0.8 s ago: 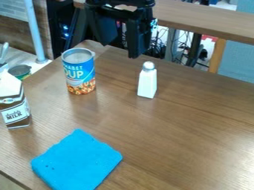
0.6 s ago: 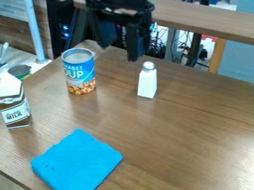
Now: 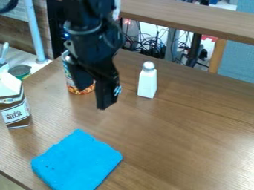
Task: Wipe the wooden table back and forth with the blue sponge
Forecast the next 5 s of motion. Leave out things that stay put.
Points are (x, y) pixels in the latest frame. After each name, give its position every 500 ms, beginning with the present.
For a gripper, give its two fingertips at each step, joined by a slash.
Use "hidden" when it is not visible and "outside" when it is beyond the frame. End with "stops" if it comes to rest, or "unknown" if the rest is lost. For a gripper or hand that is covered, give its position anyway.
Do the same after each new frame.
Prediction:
blue sponge: (76, 163) (76, 163) (76, 163) (81, 161) (103, 154) (149, 140) (200, 130) (169, 149) (113, 169) (119, 166) (152, 145)
black robot gripper: (82, 90)/(103, 108) (64, 129)/(78, 149) (69, 143)/(82, 163) (75, 147)/(88, 167) (95, 141)/(109, 161) (138, 128)/(156, 146) (188, 118)/(208, 135) (157, 134)/(174, 156) (103, 155)/(115, 180) (110, 151)/(123, 177) (142, 132)/(157, 154)

